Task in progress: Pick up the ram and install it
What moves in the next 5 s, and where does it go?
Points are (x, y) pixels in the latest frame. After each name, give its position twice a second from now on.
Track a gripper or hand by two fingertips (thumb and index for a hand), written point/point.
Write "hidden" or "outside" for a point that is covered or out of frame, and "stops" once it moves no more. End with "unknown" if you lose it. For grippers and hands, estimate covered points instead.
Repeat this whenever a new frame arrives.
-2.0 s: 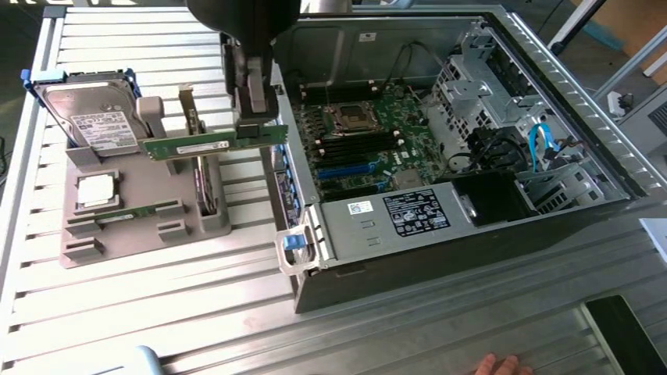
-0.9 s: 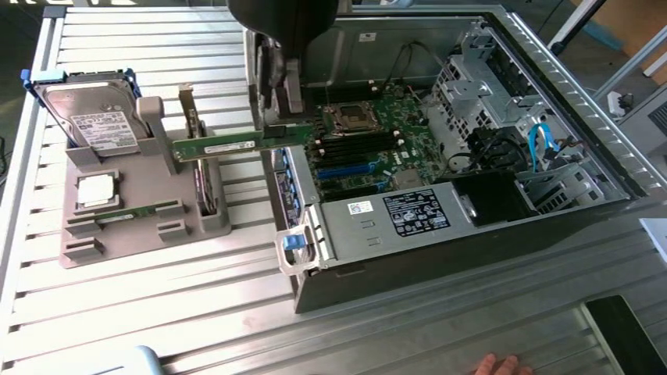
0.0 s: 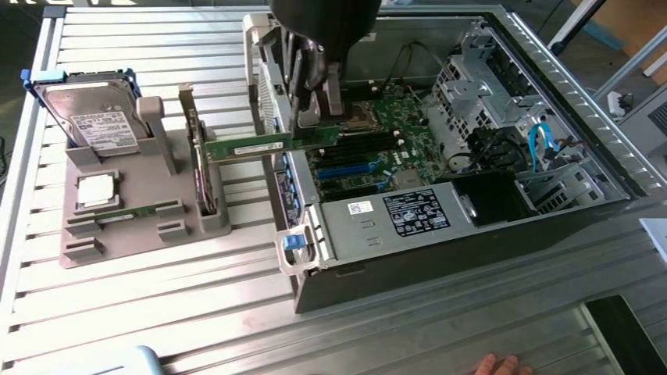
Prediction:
green RAM stick: (272, 144) (286, 144) (304, 143) (323, 140) (343, 139) (357, 138) (371, 137) (388, 136) (398, 135) (402, 134) (406, 133)
black robot gripper: (302, 139)/(302, 133) (316, 138)/(316, 133) (333, 138)/(333, 132) (352, 135)/(352, 130) (372, 134)/(372, 129) (386, 133)/(386, 128) (400, 132)/(400, 127) (417, 130)/(417, 125) (427, 129)/(427, 123) (431, 128)/(431, 122) (435, 127)/(435, 122)

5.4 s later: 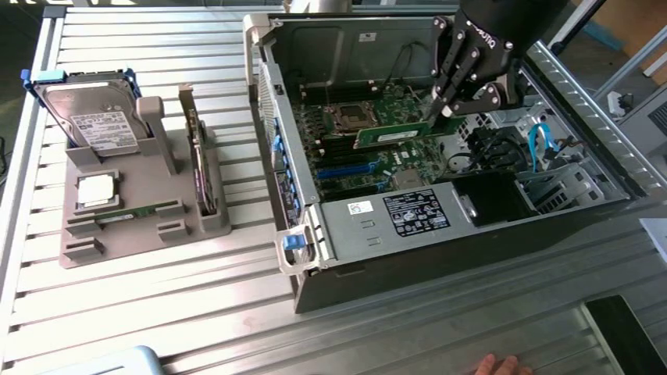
green RAM stick: (410, 132) (407, 129) (405, 124) (403, 119) (401, 116) (398, 113) (396, 110) (394, 107) (392, 103) stops
black robot gripper: (439, 126)/(439, 121) (437, 122)/(437, 117) (434, 118)/(434, 113) (430, 114)/(430, 108) (428, 111)/(428, 106) (425, 108)/(425, 103) (422, 105)/(422, 100) (420, 102)/(420, 97) (418, 98)/(418, 93) stops

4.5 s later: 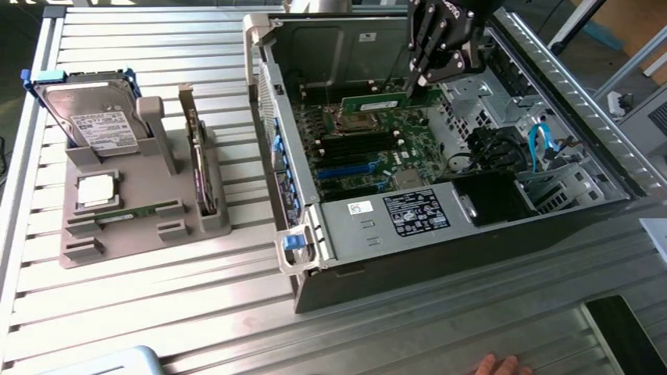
green RAM stick: (391, 102) (389, 101) (387, 101) (387, 100) stops
black robot gripper: (416, 97)/(416, 92) (414, 95)/(414, 91) (412, 94)/(412, 90) (412, 94)/(412, 90) (412, 94)/(412, 90) (412, 94)/(412, 90) (409, 92)/(409, 88) stops
human hand: (467, 373)/(491, 356) (467, 373)/(491, 356) (468, 373)/(492, 356) (470, 373)/(493, 355) (475, 373)/(497, 364) (479, 373)/(500, 370) stops

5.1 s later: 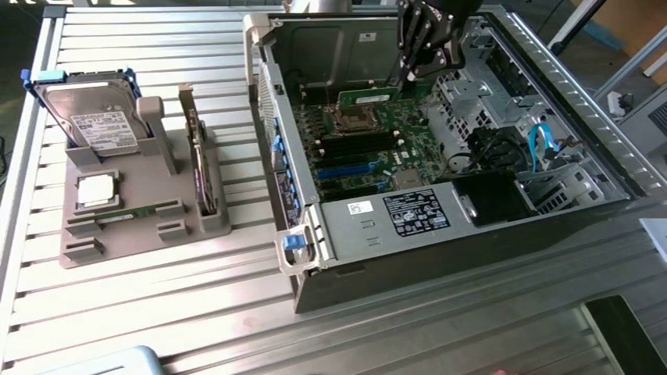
green RAM stick: (384, 97) (384, 99) (385, 100) (386, 102) (383, 107) (380, 111) (378, 115) (377, 117) (375, 119) (374, 122) (372, 124)
black robot gripper: (406, 91)/(406, 86) (407, 93)/(407, 89) (407, 95)/(407, 91) (407, 97)/(407, 93) (404, 102)/(404, 98) (401, 107)/(401, 102) (399, 110)/(399, 106) (397, 113)/(397, 109) (395, 116)/(395, 112) (394, 118)/(394, 114) (392, 121)/(392, 117)

